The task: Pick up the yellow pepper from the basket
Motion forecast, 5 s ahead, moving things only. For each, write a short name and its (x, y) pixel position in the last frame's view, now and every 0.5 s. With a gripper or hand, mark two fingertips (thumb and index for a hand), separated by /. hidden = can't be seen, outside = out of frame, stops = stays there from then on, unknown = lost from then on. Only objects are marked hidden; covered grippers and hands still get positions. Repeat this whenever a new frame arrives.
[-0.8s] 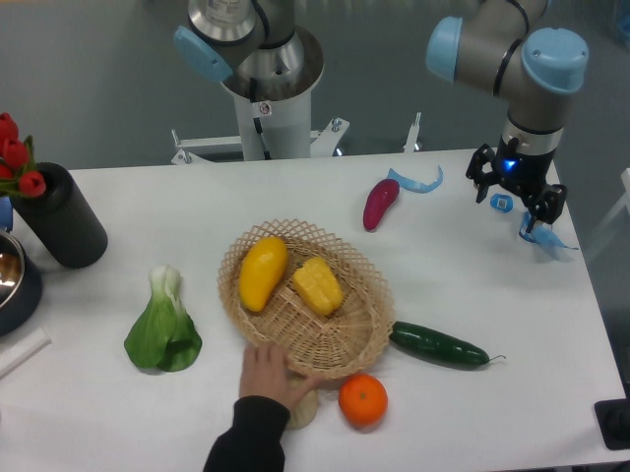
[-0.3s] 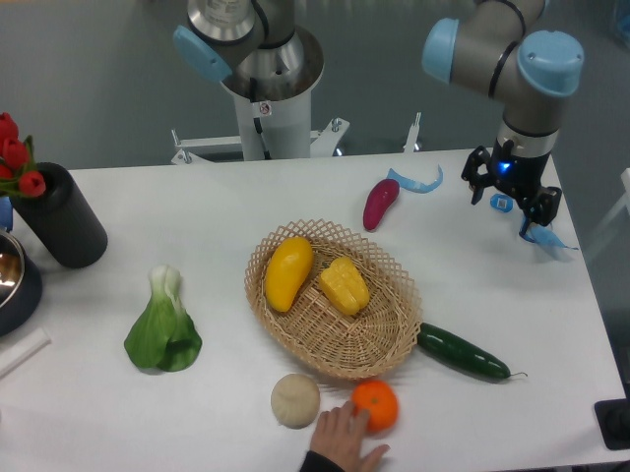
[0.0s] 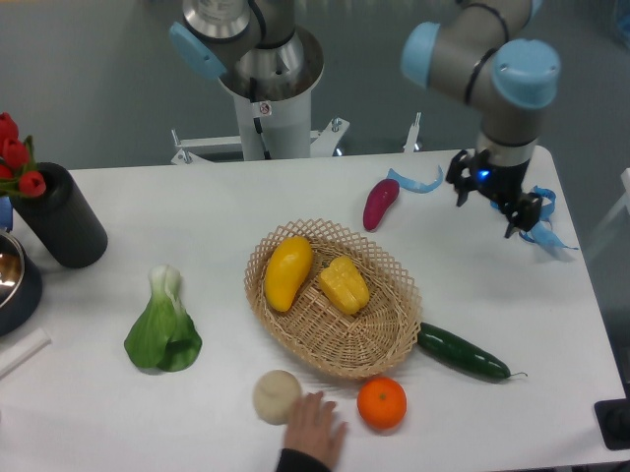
yellow pepper: (344, 285) (344, 285) (344, 285) (344, 285) (344, 285) (344, 285) (344, 285) (344, 285) (366, 292) (409, 293) (465, 278)
orange: (382, 403) (382, 403) (327, 400) (283, 397) stops
round beige bun: (277, 396) (234, 374) stops
human hand: (345, 424)/(332, 402) (311, 414)/(303, 392) (313, 427)/(284, 409) outside outside outside outside outside outside outside outside
gripper: (514, 233)/(469, 204) (478, 253)/(429, 229) (444, 274)/(390, 262) (416, 283)/(360, 284) (390, 294)/(337, 303) (380, 291)/(329, 299) (371, 296)/(333, 304) (365, 299)/(340, 304) (370, 305)/(352, 309) (426, 315)/(411, 318) (471, 296)/(455, 296)

